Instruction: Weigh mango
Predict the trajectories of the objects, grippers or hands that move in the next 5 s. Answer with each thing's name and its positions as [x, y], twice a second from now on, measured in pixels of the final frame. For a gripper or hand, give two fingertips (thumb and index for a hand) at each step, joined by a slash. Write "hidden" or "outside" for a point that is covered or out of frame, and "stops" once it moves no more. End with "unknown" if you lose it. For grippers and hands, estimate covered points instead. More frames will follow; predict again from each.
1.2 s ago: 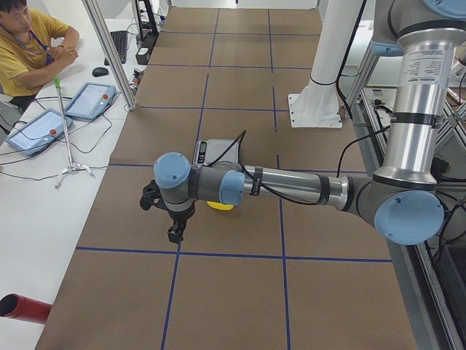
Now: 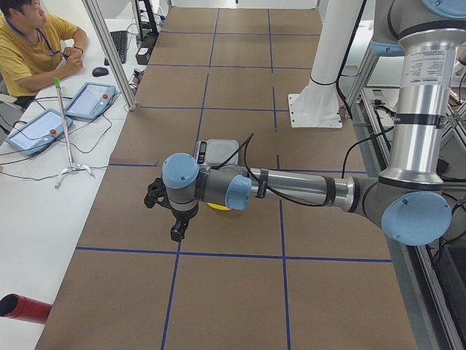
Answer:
yellow mango: [220, 201] [220, 201] [220, 201] [220, 201] [220, 197] [218, 179] [218, 165] [218, 150] stops
black robot gripper: [176, 241]/[181, 236] [192, 226]/[196, 220] [208, 211]/[211, 204] [214, 208]/[216, 200] [213, 207]/[215, 199] [215, 188]/[217, 180] [217, 172]/[217, 165] [219, 157]/[217, 151] [220, 150]/[217, 144] [221, 154]/[218, 148] [212, 183]/[211, 177]
human hand on the left: [76, 56]/[82, 60] [56, 40]/[57, 40] [37, 23]/[33, 20] [29, 16]/[22, 11] [27, 16]/[20, 11] [27, 17]/[19, 13] [28, 19]/[20, 15] [30, 20]/[22, 18] [31, 22]/[22, 19] stops

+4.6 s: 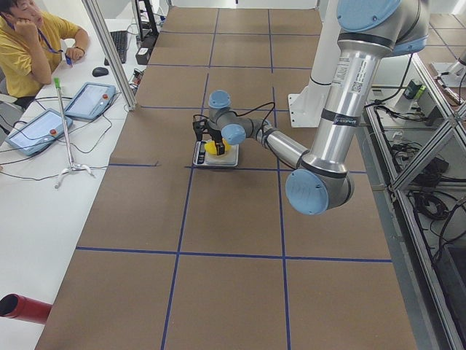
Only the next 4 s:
black robot gripper: [221, 155]/[218, 148] [211, 188]/[210, 182] [201, 221]/[202, 215] [192, 253]/[195, 247] [195, 257]/[198, 251] [198, 260]/[201, 255] [191, 254]/[195, 250] [183, 248]/[188, 244] [182, 247]/[187, 242]
human hand on the left: [30, 23]/[20, 20] [28, 22]/[18, 19] [26, 22]/[16, 18] [24, 21]/[15, 17] [33, 21]/[30, 17] [41, 20]/[45, 17] [45, 26]/[51, 27] [48, 33]/[55, 38] [44, 32]/[51, 38]

